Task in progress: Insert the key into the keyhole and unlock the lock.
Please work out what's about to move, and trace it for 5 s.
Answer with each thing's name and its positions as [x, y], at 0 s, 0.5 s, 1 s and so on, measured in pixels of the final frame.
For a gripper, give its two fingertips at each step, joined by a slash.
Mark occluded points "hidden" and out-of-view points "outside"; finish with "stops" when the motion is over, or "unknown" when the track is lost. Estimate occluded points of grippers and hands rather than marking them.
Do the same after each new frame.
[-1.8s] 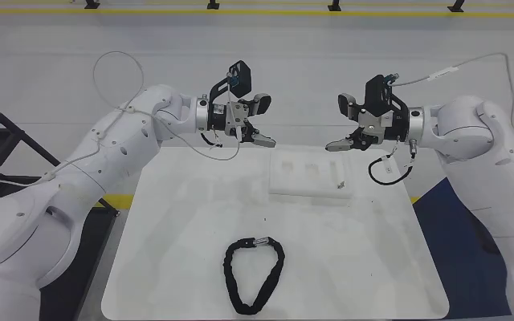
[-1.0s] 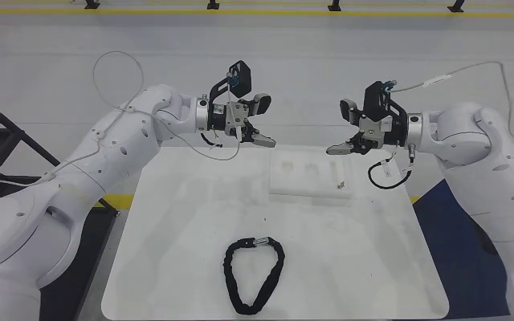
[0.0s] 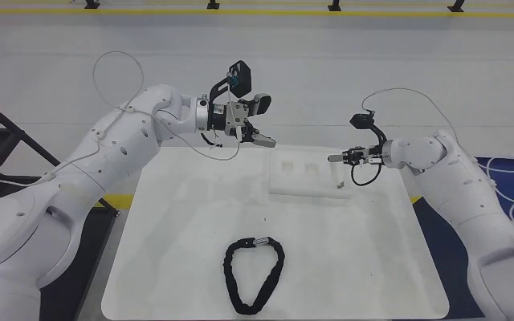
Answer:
small silver key: [341, 185] [341, 185] [341, 185] [341, 185] [341, 186] [340, 186] [340, 187] [336, 176] [328, 172] [325, 172] [328, 168]
robot's right gripper: [328, 160]/[353, 156] [325, 170]/[353, 173] [325, 170]/[353, 173] [320, 179]/[353, 183] [324, 183]/[350, 186] [334, 187]/[341, 188] [339, 188]/[339, 188] [343, 175]/[344, 175] [327, 169]/[328, 169] [326, 175]/[326, 175] [332, 167]/[332, 167]

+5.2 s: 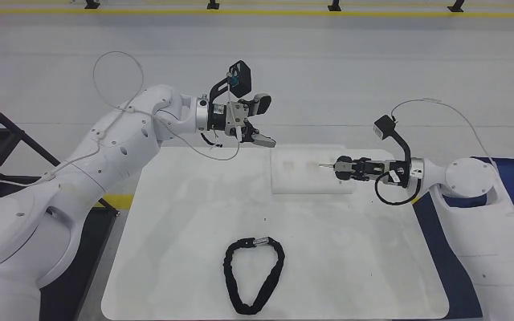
small silver key: [328, 166] [328, 166] [328, 166] [328, 166] [328, 166] [328, 166] [328, 166] [328, 166] [328, 166] [324, 174] [317, 191]
black chain lock: [254, 274] [254, 274] [254, 274] [254, 274] [254, 274] [254, 274] [254, 274] [254, 274] [254, 273] [259, 257] [267, 229]
robot's left gripper: [269, 101]/[275, 145] [268, 122]/[273, 166] [261, 168]/[259, 212] [266, 189]/[262, 232] [268, 192]/[264, 235] [259, 204]/[258, 250] [261, 218]/[255, 264] [260, 221]/[254, 263] [262, 239]/[261, 241] [267, 221]/[267, 223] [278, 206]/[277, 207]
robot's right gripper: [332, 167]/[333, 167] [332, 167]/[333, 167] [332, 167]/[333, 167] [332, 167]/[333, 167] [332, 167]/[333, 167] [332, 167]/[333, 167] [332, 167]/[333, 167] [332, 167]/[333, 167] [332, 167]/[333, 167] [332, 168]/[332, 168] [318, 193]/[318, 193]

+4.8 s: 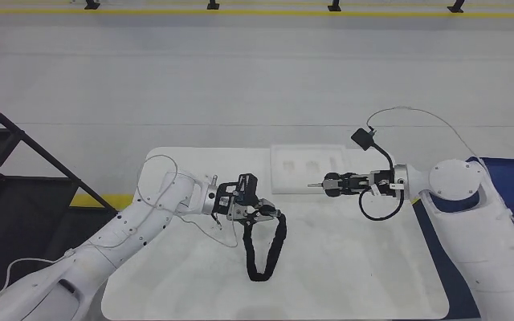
small silver key: [318, 185] [316, 198] [311, 204] [307, 210] [306, 203] [303, 200] [302, 199] [302, 199] stops
black chain lock: [264, 242] [271, 208] [276, 212] [281, 217] [281, 208] [281, 206] [281, 207] [282, 209] [282, 210] [280, 211] [277, 213]
robot's left gripper: [275, 212]/[275, 214] [282, 201]/[282, 203] [283, 200]/[283, 201] [290, 199]/[289, 201] [289, 194]/[289, 196] [290, 194]/[290, 196] [291, 195]/[291, 196] [291, 195]/[291, 196] [294, 196]/[293, 198] [294, 198]/[294, 199] [286, 190]/[286, 191]
robot's right gripper: [321, 185]/[321, 185] [319, 199]/[319, 198] [319, 198]/[319, 197] [310, 209]/[310, 209] [309, 201]/[310, 201] [304, 201]/[305, 201] [304, 200]/[305, 199] [303, 198]/[304, 198] [301, 199]/[301, 199] [298, 198]/[300, 196] [289, 222]/[320, 181]

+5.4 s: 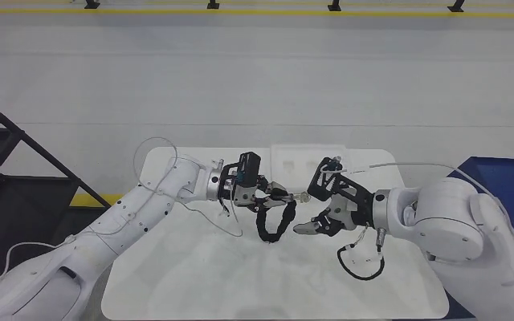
small silver key: [300, 197] [295, 196] [295, 197] [295, 196] [294, 196] [293, 196] [290, 202] [289, 226] [296, 242] stops
black chain lock: [275, 217] [268, 215] [267, 215] [268, 216] [271, 218] [273, 221] [270, 223] [266, 231] [267, 240] stops
robot's left gripper: [288, 197]/[288, 199] [282, 197]/[282, 199] [281, 200]/[281, 201] [280, 199]/[280, 201] [280, 199]/[280, 201] [281, 199]/[281, 201] [279, 200]/[279, 202] [276, 226]/[276, 228] [285, 235]/[284, 250] [274, 152]/[271, 199] [258, 101]/[261, 152]
robot's right gripper: [294, 235]/[317, 183] [297, 241]/[315, 184] [297, 235]/[299, 175] [293, 208]/[293, 189] [288, 202]/[289, 194] [287, 195]/[287, 194] [290, 202]/[296, 187] [302, 216]/[326, 167] [302, 217]/[326, 170] [309, 200]/[328, 157] [322, 167]/[333, 120]

